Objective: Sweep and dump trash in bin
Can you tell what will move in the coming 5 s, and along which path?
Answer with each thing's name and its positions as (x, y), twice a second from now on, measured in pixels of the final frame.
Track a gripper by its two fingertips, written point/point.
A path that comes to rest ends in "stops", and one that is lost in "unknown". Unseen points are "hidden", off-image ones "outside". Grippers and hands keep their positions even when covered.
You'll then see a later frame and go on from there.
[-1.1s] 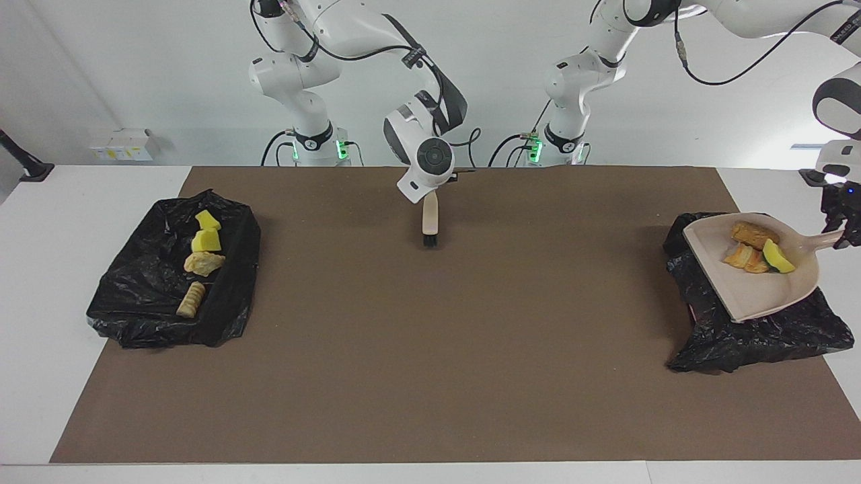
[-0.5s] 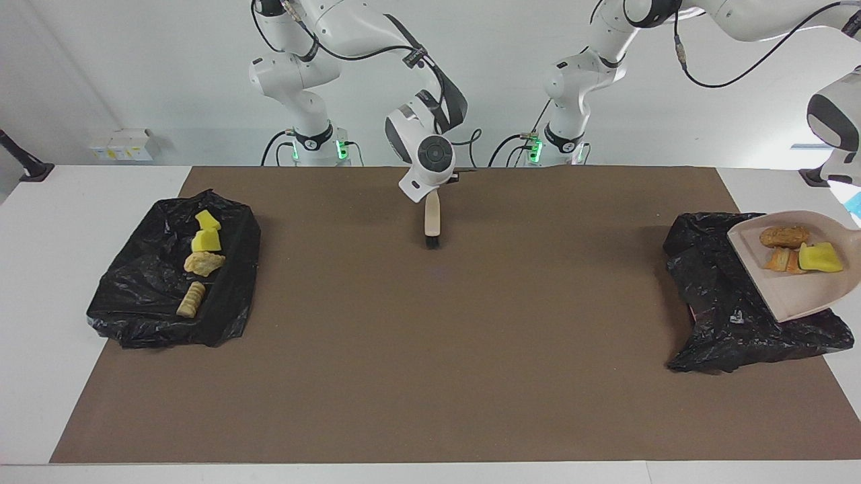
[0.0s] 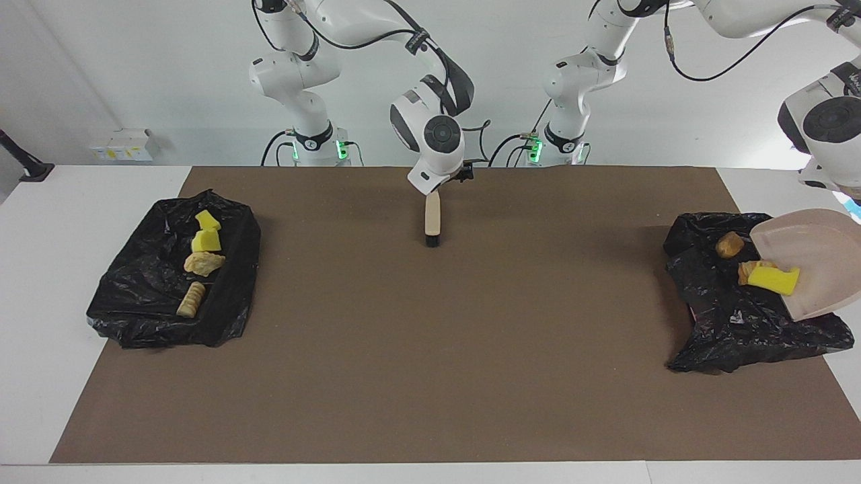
beige dustpan: (819, 261) (845, 239) (751, 261) (683, 281) (633, 300) (556, 301) (490, 309) (453, 329) (447, 332) stops
robot's left gripper: outside outside (830, 202)/(843, 213) (724, 225)/(737, 233) (645, 240)/(659, 245) (559, 243)/(573, 245) (488, 249)/(501, 251) (442, 275)/(454, 275) (432, 279)/(458, 279) (473, 287)/(513, 285) (557, 298)/(601, 298)
robot's right gripper: (429, 181)/(460, 180) (394, 195)/(431, 194) (352, 213)/(393, 213) (276, 196)/(323, 199) (187, 157)/(236, 162) (182, 156)/(233, 157) (195, 150)/(243, 150) stops

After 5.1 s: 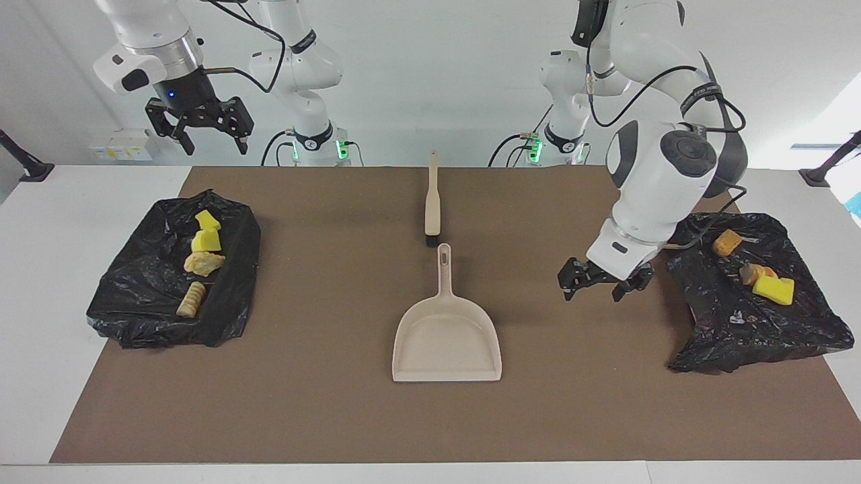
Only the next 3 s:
robot's left gripper: (570, 296)/(614, 297) (643, 274)/(691, 279) (671, 247)/(718, 250) (681, 199)/(730, 203) (674, 186)/(721, 189) (671, 181)/(718, 184) (669, 180)/(717, 184)

